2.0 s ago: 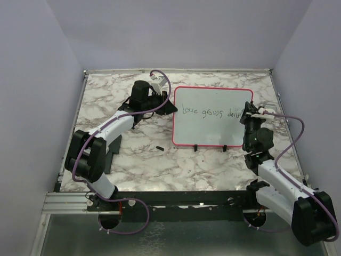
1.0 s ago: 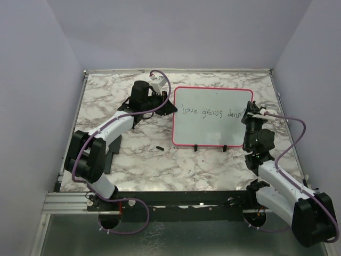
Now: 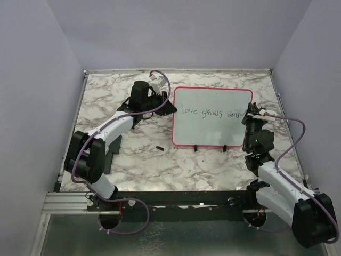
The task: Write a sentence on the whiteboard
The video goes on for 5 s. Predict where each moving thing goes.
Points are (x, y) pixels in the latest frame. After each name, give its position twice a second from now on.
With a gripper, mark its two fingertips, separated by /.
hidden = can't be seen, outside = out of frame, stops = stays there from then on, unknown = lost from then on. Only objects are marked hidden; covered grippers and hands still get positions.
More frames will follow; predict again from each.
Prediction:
robot's right gripper: (252, 103)/(253, 103) (254, 99)/(254, 99) (253, 99)/(253, 99) (252, 101)/(252, 101) (249, 103)/(250, 103) (246, 106)/(247, 106) (249, 107)/(249, 107) (254, 106)/(255, 106) (257, 102)/(258, 102) stops

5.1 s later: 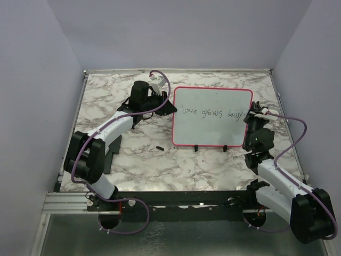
whiteboard marker: (252, 108) (252, 108) (260, 112) (260, 110) (258, 111) (254, 112) (242, 117) (237, 122) (234, 123) stops
robot's left gripper: (175, 108)/(176, 109) (175, 108)/(176, 109) (175, 108)/(176, 109) (167, 102)/(178, 105) (158, 97)/(172, 102) (147, 115)/(161, 126) (155, 132)/(164, 144) (154, 142)/(160, 153) (157, 142)/(161, 151) (164, 151)/(165, 153) (173, 153)/(175, 156)
robot's right gripper: (256, 102)/(256, 102) (256, 102)/(257, 102) (263, 106)/(264, 106) (263, 105)/(263, 105) (262, 105)/(263, 105) (259, 105)/(259, 105) (246, 108)/(247, 108) (240, 113)/(241, 113) (237, 115)/(238, 114) stops

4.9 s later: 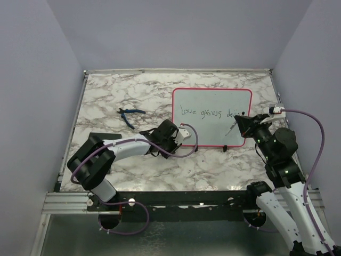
whiteboard marker: (234, 124) (234, 125) (234, 126) (233, 127) (227, 129) (220, 130) (213, 131) (207, 131) (204, 132) (201, 133) (200, 134)
robot's left gripper: (171, 153)/(173, 155) (174, 154)/(177, 159) (173, 154)/(177, 158) (173, 157)/(177, 161) (177, 161)/(178, 162) (185, 149)/(186, 150) (187, 148)/(187, 149) (189, 151)/(190, 152) stops
robot's right gripper: (238, 115)/(238, 115) (237, 116)/(238, 116) (237, 118)/(237, 118) (237, 118)/(237, 118) (233, 119)/(234, 119) (222, 121)/(223, 121) (217, 120)/(218, 120) (208, 123)/(209, 123) (204, 124)/(204, 124) stops

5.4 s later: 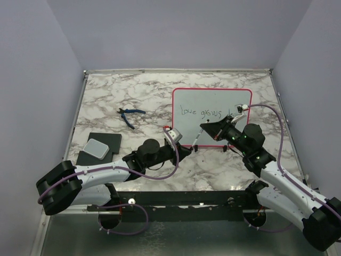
whiteboard marker: (200, 134) (200, 134) (201, 134) (201, 134) (203, 131) (210, 124) (216, 121) (218, 127) (219, 130) (221, 131) (222, 132)
black marker cap: (191, 149) (191, 149) (191, 149) (191, 149) (190, 149) (187, 150) (185, 150) (187, 144) (184, 141) hidden hidden
robot's left gripper: (191, 151)/(191, 152) (191, 150)/(191, 151) (191, 150)/(191, 151) (191, 150)/(191, 150) (191, 150)/(191, 150) (191, 150)/(191, 151) (184, 150)/(185, 151) (188, 140)/(188, 141) (185, 140)/(186, 141) (168, 154)/(169, 154) (164, 166)/(165, 166)
robot's right gripper: (202, 125)/(202, 125) (201, 125)/(201, 125) (203, 124)/(203, 124) (203, 124)/(203, 124) (202, 124)/(202, 124) (203, 124)/(203, 124) (223, 108)/(224, 108) (232, 114)/(232, 114) (220, 121)/(221, 121) (224, 122)/(225, 121) (225, 122)/(225, 122)

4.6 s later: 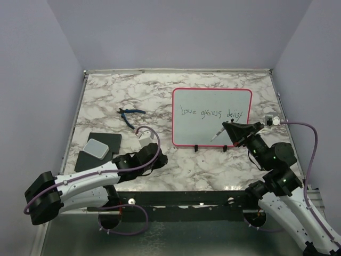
whiteboard marker: (222, 131) (223, 132) (225, 132) (225, 132) (225, 133) (226, 134) (228, 134) (228, 134) (228, 134) (226, 134) (212, 136)
robot's left gripper: (166, 159)/(167, 158) (165, 166)/(167, 165) (168, 166)/(175, 163) (179, 163)/(186, 160) (180, 155)/(188, 158) (179, 154)/(184, 160) (177, 158)/(181, 163) (178, 161)/(180, 164) (182, 162)/(183, 163) (182, 157)/(183, 158) (190, 154)/(191, 154)
robot's right gripper: (225, 122)/(225, 121) (226, 123)/(226, 122) (228, 123)/(229, 123) (229, 123)/(229, 123) (229, 124)/(229, 124) (231, 125)/(231, 125) (231, 125)/(231, 125) (231, 125)/(231, 125) (231, 125)/(232, 125) (231, 124)/(232, 124) (215, 126)/(215, 126)

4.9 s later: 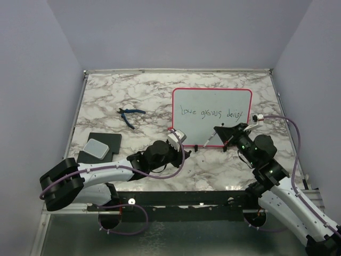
whiteboard marker: (213, 136) (208, 135) (205, 137) (204, 138) (203, 138) (203, 138) (201, 139) (200, 140) (198, 141) (194, 143) (193, 148)
robot's right gripper: (217, 127)/(217, 127) (211, 126)/(211, 126) (207, 127)/(208, 127) (206, 128)/(206, 128) (206, 128)/(206, 128) (205, 129)/(205, 129) (202, 131)/(202, 131) (201, 134)/(201, 134) (198, 136)/(198, 135) (194, 138)/(195, 137) (192, 144)/(193, 144)

